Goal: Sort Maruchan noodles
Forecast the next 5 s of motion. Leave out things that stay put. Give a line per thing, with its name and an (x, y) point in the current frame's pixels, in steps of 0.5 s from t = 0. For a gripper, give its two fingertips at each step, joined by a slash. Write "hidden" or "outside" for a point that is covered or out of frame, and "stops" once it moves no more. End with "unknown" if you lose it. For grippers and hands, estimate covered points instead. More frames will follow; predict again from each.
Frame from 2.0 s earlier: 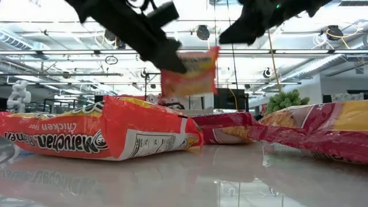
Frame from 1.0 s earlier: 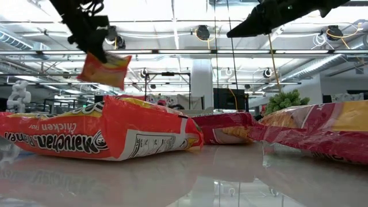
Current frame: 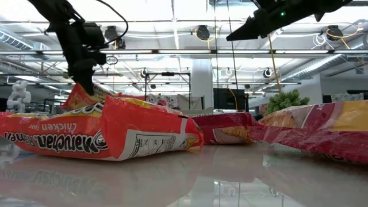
orange chicken ramen packet: (89, 102) (88, 101) (88, 100) (87, 100) (86, 108) stops
robot's left gripper: (90, 95)/(92, 94) (88, 92)/(89, 92) (90, 92)/(92, 91) (86, 91)/(89, 92) (90, 87)/(94, 89) (97, 98)/(102, 101) (103, 104)/(108, 106) (114, 92)/(119, 92) (110, 94)/(115, 94) (85, 97)/(92, 99) (92, 94)/(99, 96)
robot's right gripper: (227, 37)/(228, 37) (227, 37)/(228, 38) (227, 37)/(228, 38) (227, 36)/(228, 37) (227, 35)/(227, 36) (226, 33)/(226, 34) (226, 34)/(227, 35) (227, 36)/(227, 37) (224, 44)/(225, 44) stops

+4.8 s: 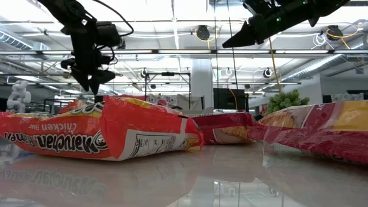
robot's left gripper: (88, 90)/(96, 94) (97, 103)/(105, 106) (107, 108)/(113, 110) (113, 84)/(120, 84) (129, 64)/(134, 60) (136, 56)/(140, 52) (143, 49)/(147, 43) (157, 44)/(161, 36) (161, 35)/(165, 25) (162, 27)/(164, 16) (159, 23)/(161, 10)
robot's right gripper: (223, 44)/(224, 45) (223, 42)/(223, 43) (223, 42)/(223, 43) (225, 46)/(225, 47) (227, 49)/(227, 51) (234, 49)/(233, 53) (250, 52)/(247, 58) (270, 48)/(263, 58) (284, 56)/(274, 68) (264, 83)/(250, 87) (246, 121)/(232, 113)

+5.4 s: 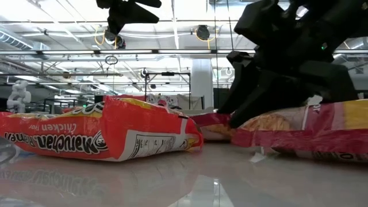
orange chicken ramen packet: (102, 128) (102, 128) (102, 128) (102, 128) (106, 128) (114, 127) (119, 127) stops
maroon roast beef ramen packet: (205, 127) (202, 129) (201, 112) (200, 112) (198, 111) (197, 108) (195, 105) (195, 101) (173, 63) (99, 16) hidden
robot's left gripper: (159, 20)/(160, 6) (163, 28)/(166, 15) (175, 56)/(176, 50) (182, 75)/(186, 78) (183, 88)/(190, 97) (193, 102)/(195, 117) (197, 94)/(201, 104) (198, 89)/(201, 94) (175, 56)/(177, 53) outside outside
robot's right gripper: (231, 119)/(222, 111) (222, 122)/(222, 122) (212, 82)/(212, 82) (207, 81)/(207, 81) (203, 77)/(203, 77) (198, 67)/(198, 67) (199, 69)/(199, 69) (198, 58)/(197, 59) (230, 10)/(227, 15) (244, 25)/(239, 28) (244, 24)/(240, 28)

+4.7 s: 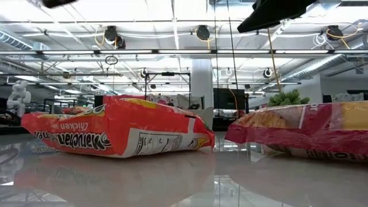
orange chicken ramen packet: (119, 127) (119, 127) (119, 127) (119, 127) (119, 127) (119, 127) (119, 127) (119, 127) (119, 127) (119, 127) (141, 127)
robot's left gripper: outside outside outside outside outside outside outside (115, 23)/(114, 6) (128, 38)/(130, 27) (125, 49)/(127, 42) (131, 58)/(135, 55)
robot's right gripper: (244, 24)/(239, 28) (244, 23)/(240, 28) (247, 21)/(242, 26) (246, 20)/(241, 25) (245, 19)/(241, 24) (244, 16)/(239, 21) (244, 16)/(239, 21) (242, 15)/(239, 24) (210, 37)/(207, 47) (188, 41)/(167, 53) (115, 67)/(107, 72)

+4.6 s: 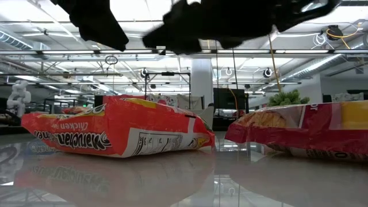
orange chicken ramen packet: (119, 127) (147, 127) (175, 128) (202, 128) (202, 128) (202, 128) (185, 129) (188, 116) (199, 97) (213, 73) (223, 48)
robot's left gripper: (126, 50)/(128, 44) (132, 60)/(136, 57) (133, 63)/(137, 60) (132, 63)/(136, 60) (135, 61)/(139, 57) (139, 58)/(143, 53) (140, 57)/(144, 51) (140, 57)/(144, 51) (155, 66)/(159, 61) (169, 57)/(172, 52) (174, 57)/(178, 48)
robot's right gripper: (177, 28)/(155, 41) (114, 80)/(108, 84) (143, 122)/(142, 122) (205, 108)/(203, 109) (230, 91)/(226, 91) (234, 117)/(225, 115) (220, 138)/(212, 134) (206, 109)/(206, 109) (206, 63)/(206, 63) (218, 42)/(218, 42) (231, 16)/(231, 16)

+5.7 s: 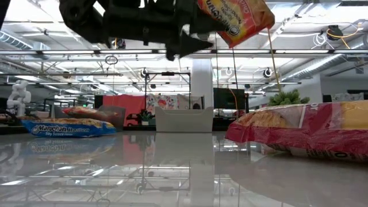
orange chicken ramen packet: (236, 13) (235, 10) (235, 8) (229, 6) (204, 6) (150, 25) (115, 50) (96, 77) (90, 87) (87, 87) (92, 95)
robot's left gripper: (213, 43)/(224, 27) (216, 28)/(227, 9) (218, 20)/(225, 3) (220, 16)/(223, 9) (197, 6)/outside (135, 28)/(137, 25) (105, 55)/(108, 55) (90, 72)/(90, 73) (86, 82)/(84, 82) (83, 81)/(81, 82) (89, 79)/(86, 82)
robot's right gripper: outside outside outside outside outside outside outside outside outside (256, 0)/outside (256, 0)/outside

